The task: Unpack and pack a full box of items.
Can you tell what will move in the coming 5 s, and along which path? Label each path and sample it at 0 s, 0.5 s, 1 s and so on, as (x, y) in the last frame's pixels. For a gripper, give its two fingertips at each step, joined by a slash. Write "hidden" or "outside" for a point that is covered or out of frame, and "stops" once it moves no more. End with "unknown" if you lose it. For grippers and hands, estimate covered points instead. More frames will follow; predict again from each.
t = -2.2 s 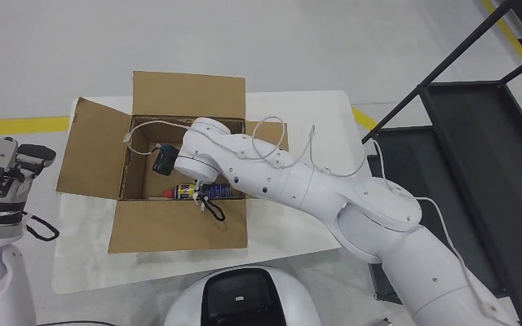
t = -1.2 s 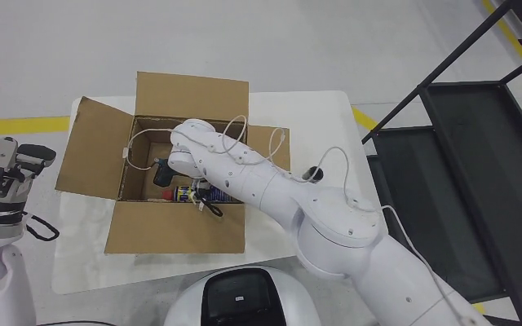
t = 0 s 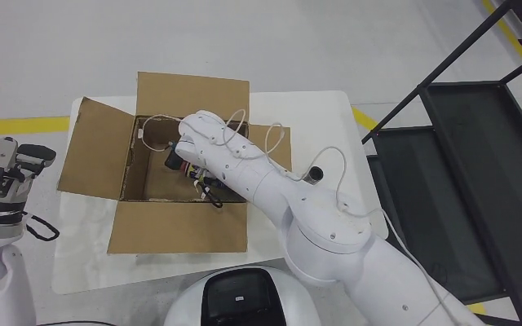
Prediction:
WD-40 spray can: (208, 177) (208, 182) (208, 181) (199, 171) (190, 160) (181, 150) (190, 150) (212, 148) (223, 147) (264, 146) (306, 146)
robot's right gripper: (212, 188)/(223, 164) (206, 196)/(221, 164) (205, 191)/(215, 172) (191, 179)/(200, 160) (190, 170)/(198, 150) (180, 166)/(187, 145) (193, 178)/(200, 153) (211, 169)/(223, 141) (213, 170)/(225, 142) (220, 159)/(234, 133) (284, 155)/(300, 133)

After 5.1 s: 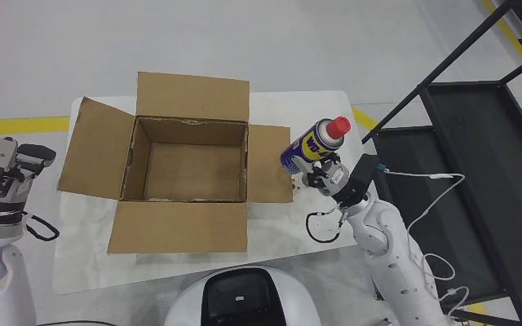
WD-40 spray can: (314, 146) (321, 152) (321, 152) (328, 148) (345, 146) (358, 144) (355, 143) (352, 142) (348, 141) (345, 139) (343, 138)
open cardboard box: (184, 161) (184, 161) (184, 161) (184, 159) (184, 146) (183, 134) (183, 132) stops
hollow metal cylinder: (312, 176) (312, 176) (312, 176) (312, 174) (309, 163) (307, 154) stops
robot's left gripper: (43, 141)/(7, 142) (43, 141)/(7, 142) (43, 141)/(7, 142) (43, 141)/(7, 142) (43, 141)/(7, 142) (43, 141)/(7, 142) (43, 141)/(7, 142) (43, 141)/(7, 142) (38, 134)/(22, 133) (31, 133)/(30, 133) (31, 133)/(30, 133)
robot's right gripper: (291, 158)/(307, 137) (299, 162)/(316, 143) (299, 162)/(316, 143) (306, 158)/(325, 140) (326, 156)/(345, 146) (338, 142)/(357, 139) (322, 138)/(343, 131) stops

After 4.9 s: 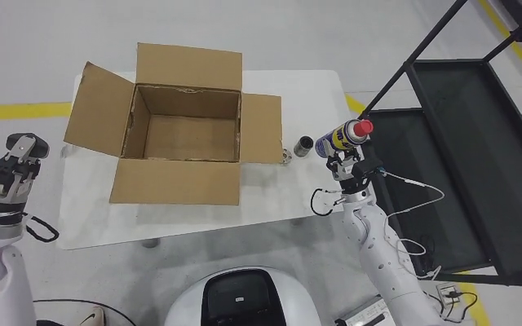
WD-40 spray can: (343, 139) (343, 138) (336, 135) (329, 130) (324, 126) (318, 126) (316, 125) (315, 126) (314, 127) (313, 130) (312, 132)
open cardboard box: (182, 125) (184, 152) stops
hollow metal cylinder: (303, 146) (310, 170) stops
robot's left gripper: (31, 133)/(30, 133) (31, 133)/(30, 133) (36, 133)/(24, 133) (43, 141)/(7, 142) stops
robot's right gripper: (322, 138)/(343, 131) (322, 138)/(343, 131) (317, 136)/(338, 129) (318, 132)/(337, 127) (308, 126)/(326, 123) (303, 126)/(320, 123) (300, 127)/(318, 124) (299, 128)/(316, 124) (299, 128)/(317, 125) (296, 131)/(319, 126) (291, 132)/(324, 124)

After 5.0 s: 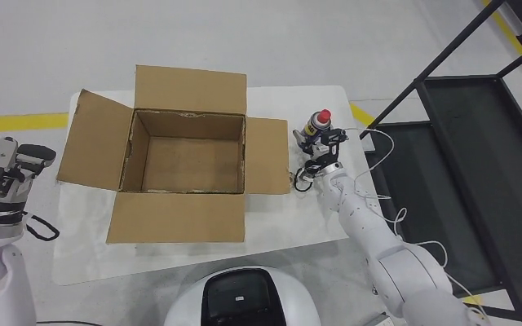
robot's right gripper: (291, 132)/(324, 124) (299, 137)/(331, 124) (321, 164)/(356, 143) (321, 165)/(356, 144) (321, 165)/(356, 144) (312, 171)/(345, 149) (306, 163)/(337, 141) (307, 159)/(333, 138) (308, 152)/(332, 132) (295, 140)/(321, 123) (298, 129)/(311, 122)

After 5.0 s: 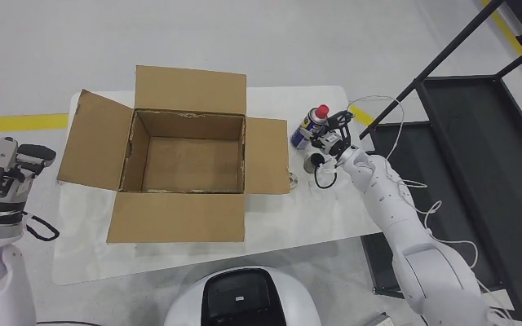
WD-40 spray can: (309, 127) (312, 121) (322, 128) (334, 130) (324, 127) (294, 130) (274, 137) (258, 143) (209, 144) (207, 141) (196, 142)
robot's right gripper: (298, 129)/(311, 122) (302, 126)/(314, 115) (308, 139)/(321, 119) (322, 140)/(334, 122) (308, 138)/(323, 116) (280, 143)/(294, 119) (265, 150)/(274, 126) (252, 160)/(258, 135) (211, 165)/(216, 137) (211, 165)/(216, 137) (197, 156)/(199, 129)

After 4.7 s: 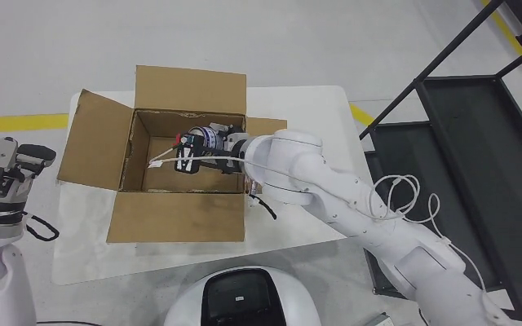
WD-40 spray can: (206, 139) (189, 144) (187, 156) (191, 166) (194, 174) (195, 180) (197, 184) stops
robot's right gripper: (212, 160)/(217, 133) (192, 161)/(193, 136) (191, 170)/(192, 146) (195, 183)/(198, 161) (197, 186)/(201, 166) (194, 192)/(200, 158) (174, 171)/(176, 123) (169, 150)/(171, 100) (191, 152)/(197, 97) (228, 170)/(250, 110) (271, 155)/(303, 124)

